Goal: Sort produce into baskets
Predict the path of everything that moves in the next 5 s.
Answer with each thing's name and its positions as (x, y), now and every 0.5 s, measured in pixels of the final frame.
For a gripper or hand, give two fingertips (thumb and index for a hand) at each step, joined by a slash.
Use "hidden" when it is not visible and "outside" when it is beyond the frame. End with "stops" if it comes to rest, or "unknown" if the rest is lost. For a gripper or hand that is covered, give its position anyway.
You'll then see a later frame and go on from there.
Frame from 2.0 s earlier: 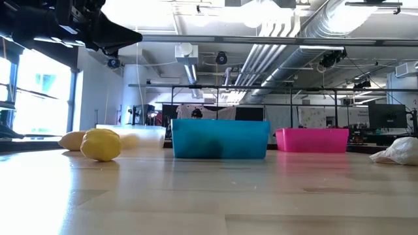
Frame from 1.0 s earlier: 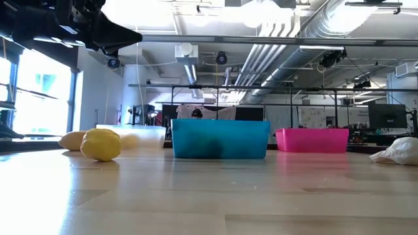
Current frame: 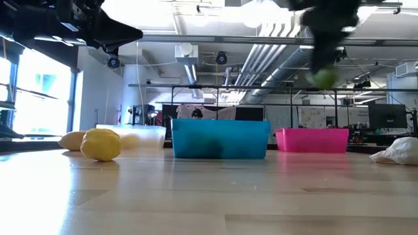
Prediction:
light green lime: (323, 78) (298, 103) (296, 129) hidden hidden hidden hidden hidden hidden hidden hidden
yellow lemon: (101, 145) (101, 145) (101, 145) (101, 145) (101, 145) (100, 144) (100, 139) (132, 93) (130, 116) (131, 135) (132, 141)
robot's left gripper: (143, 33)/(143, 33) (143, 34)/(143, 34) (136, 50)/(136, 50) (127, 53)/(124, 51) (123, 94)/(102, 99) (119, 132)/(78, 143) (113, 143)/(93, 149) (134, 95)/(132, 98) (129, 116)/(132, 119) (134, 125)/(138, 129) (146, 105)/(152, 107)
robot's right gripper: (314, 72)/(316, 71) (291, 104)/(293, 104) (289, 125)/(291, 125) (276, 115)/(285, 113) (263, 79)/(271, 80) (261, 75)/(269, 77) (263, 78)/(269, 78) (261, 81)/(261, 81) (258, 79)/(258, 79) (260, 81)/(260, 81) (276, 87)/(276, 87)

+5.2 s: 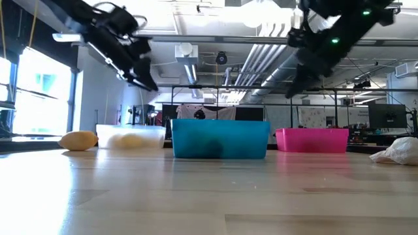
white garlic bulb: (400, 151) (400, 151) (400, 151) (347, 136) (293, 122) (240, 108) hidden hidden hidden hidden hidden
robot's left gripper: (152, 92)/(158, 92) (161, 60)/(163, 55) (162, 57)/(163, 52) (162, 58)/(162, 53) (161, 61)/(162, 55) (161, 60)/(162, 54) (159, 67)/(160, 60) (153, 71)/(151, 66) (101, 36)/(96, 34) outside outside
robot's right gripper: (286, 97)/(286, 97) (372, 115)/(372, 116) (402, 130)/(399, 130) outside/(413, 151) (349, 129)/(349, 130) (241, 111)/(244, 112) (235, 132)/(241, 133) (235, 95)/(238, 95) (250, 102)/(250, 102) (255, 98)/(255, 98) (255, 99)/(255, 99)

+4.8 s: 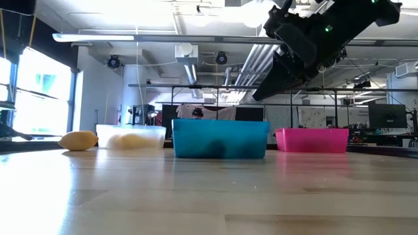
dark green lime: hidden hidden (7, 148) (27, 146) (25, 147) (45, 147) (58, 148) (97, 114) (169, 32) (187, 9) (192, 2)
robot's left gripper: outside outside outside (43, 126)/(9, 127) (77, 97)/(59, 95) (89, 102)/(37, 98) (88, 141)/(24, 143) (111, 143)/(77, 145) (181, 39)/(164, 12) (191, 24)/outside (198, 13)/outside
robot's right gripper: (255, 98)/(255, 98) (255, 99)/(255, 99) (255, 99)/(255, 99) (256, 98)/(256, 98) (268, 97)/(268, 97) (267, 95)/(267, 95) (267, 95)/(267, 95) (258, 83)/(258, 83) (246, 17)/(240, 28) outside outside

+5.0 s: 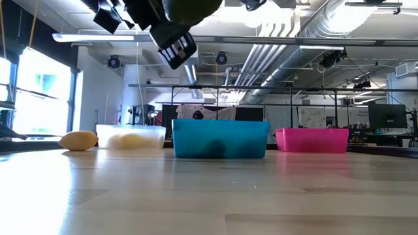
orange-yellow lemon: (78, 140) (78, 140) (78, 140) (78, 140) (78, 140) (78, 140) (78, 140) (78, 140) (78, 140) (78, 140) (96, 129)
dark green lime: (192, 2) (193, 1) (205, 2) (237, 32) (280, 81) (291, 106) hidden hidden hidden hidden hidden
robot's left gripper: (198, 13)/outside (205, 1)/outside (209, 17)/outside (216, 73)/(205, 58) (200, 82)/(195, 74) (166, 105)/(165, 102) (142, 119)/(142, 118) (111, 119)/(110, 121) (101, 129)/(102, 135) (87, 129)/(82, 138) (87, 137)/(82, 144)
robot's right gripper: outside outside outside outside/(234, 2) (275, 79)/(279, 78) (290, 109)/(296, 109) (298, 133)/(305, 132) (292, 119)/(305, 117) (288, 107)/(300, 106) stops

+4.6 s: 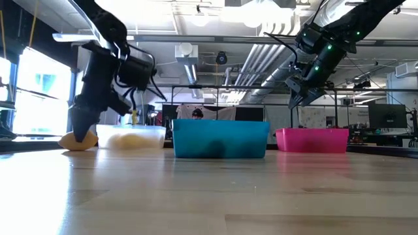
orange-yellow lemon: (78, 140) (100, 126) (122, 113) (139, 116) (148, 127) (149, 133) (150, 139) stops
robot's left gripper: (85, 131)/(80, 140) (87, 136)/(83, 142) (112, 108)/(112, 112) (149, 112)/(152, 114) (150, 119)/(154, 123) (167, 96)/(172, 97) (169, 67)/(171, 64) (162, 65)/(163, 61) (162, 65)/(163, 61) (160, 71)/(160, 68) (155, 66)/(155, 64)
robot's right gripper: (289, 109)/(301, 107) (288, 108)/(299, 106) (284, 102)/(296, 99) (280, 99)/(292, 96) (277, 97)/(289, 95) (275, 101)/(277, 101) (299, 101)/(299, 101) (406, 97)/(404, 99) outside outside (324, 115)/(323, 116)

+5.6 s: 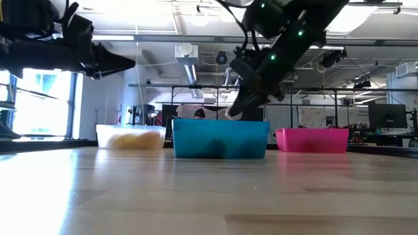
hand on the right: outside outside outside outside (398, 74)/(324, 40) (380, 117)/(315, 80) outside outside outside outside outside
robot's right gripper: (233, 114)/(235, 115) (231, 121)/(238, 123) (204, 113)/(215, 114) (197, 126)/(208, 126) (196, 133)/(206, 134) (201, 138)/(209, 140) (215, 131)/(216, 132) (214, 121)/(216, 121) (212, 139)/(221, 140) (214, 141)/(218, 142) (227, 110)/(227, 110)

